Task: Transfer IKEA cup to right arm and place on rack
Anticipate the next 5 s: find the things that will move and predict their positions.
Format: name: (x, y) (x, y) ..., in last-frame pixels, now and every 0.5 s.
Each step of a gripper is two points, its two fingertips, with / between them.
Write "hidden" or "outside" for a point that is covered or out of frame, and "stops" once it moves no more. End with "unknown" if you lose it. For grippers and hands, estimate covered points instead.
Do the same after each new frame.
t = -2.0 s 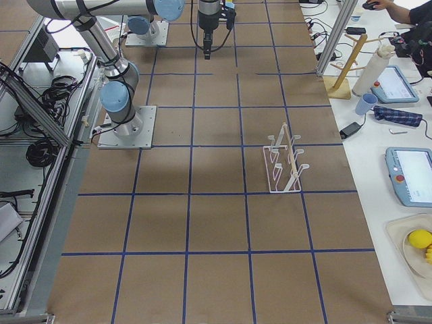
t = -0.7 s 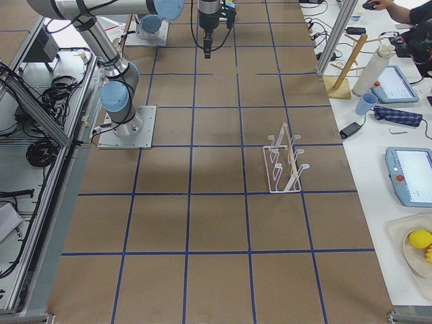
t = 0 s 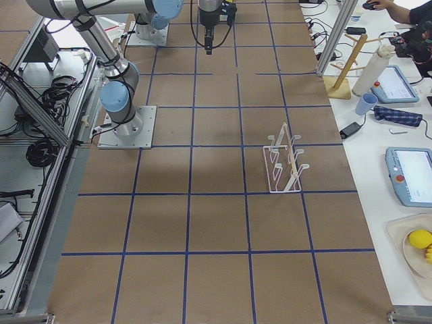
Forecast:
robot's left gripper: outside outside outside outside/(229, 2) outside/(231, 4) (231, 1)/(231, 6) (231, 4)/(230, 8) (230, 7)/(230, 7) (232, 1)/(232, 1) outside outside
robot's right gripper: (211, 39)/(209, 54) (216, 23)/(215, 42) (223, 1)/(220, 24) outside/(226, 7) outside/(225, 6) outside/(221, 7) outside/(224, 1) outside/(225, 3) outside/(226, 4) outside/(227, 3) outside/(228, 6)

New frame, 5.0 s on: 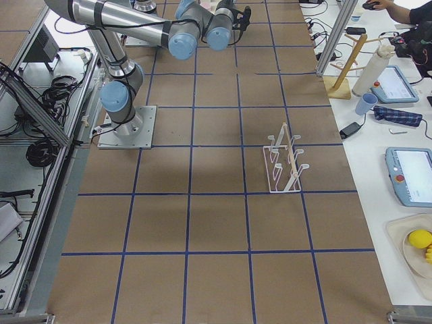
light blue cup: hidden hidden hidden hidden hidden hidden hidden hidden hidden (236, 14) (229, 40)
robot's left gripper: outside outside outside outside outside outside outside outside outside outside (225, 9)/(228, 4)
robot's right gripper: outside/(228, 6) outside/(229, 8) outside/(229, 8) outside/(226, 5) outside/(223, 2) outside outside outside outside/(235, 3) (242, 7)/(237, 22) (236, 30)/(233, 46)

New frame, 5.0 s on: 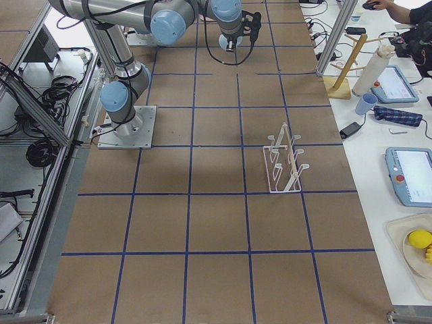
light blue cup: (229, 41) (241, 67) (252, 93) (263, 115) (265, 124) (266, 132) (267, 136) (267, 139) (266, 142) stops
robot's left gripper: (225, 9)/(228, 4) (229, 0)/(230, 5) outside outside outside stops
robot's right gripper: (236, 31)/(234, 47) (240, 56)/(242, 70) (255, 82)/(258, 93) (267, 103)/(270, 115) (270, 117)/(273, 129) (271, 122)/(274, 133) (273, 125)/(275, 137) (271, 129)/(273, 141) (270, 133)/(272, 145) (270, 133)/(272, 146) (270, 129)/(273, 146)

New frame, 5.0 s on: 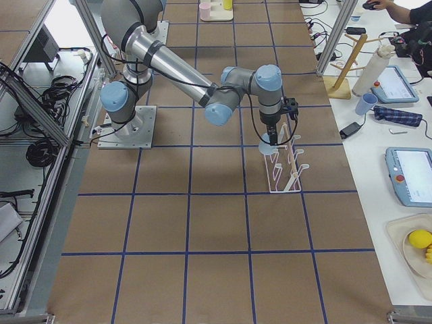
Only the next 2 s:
robot's right gripper: (270, 128)/(273, 145) (258, 109)/(258, 126) (243, 72)/(242, 88) (231, 49)/(229, 63) (222, 44)/(220, 58)

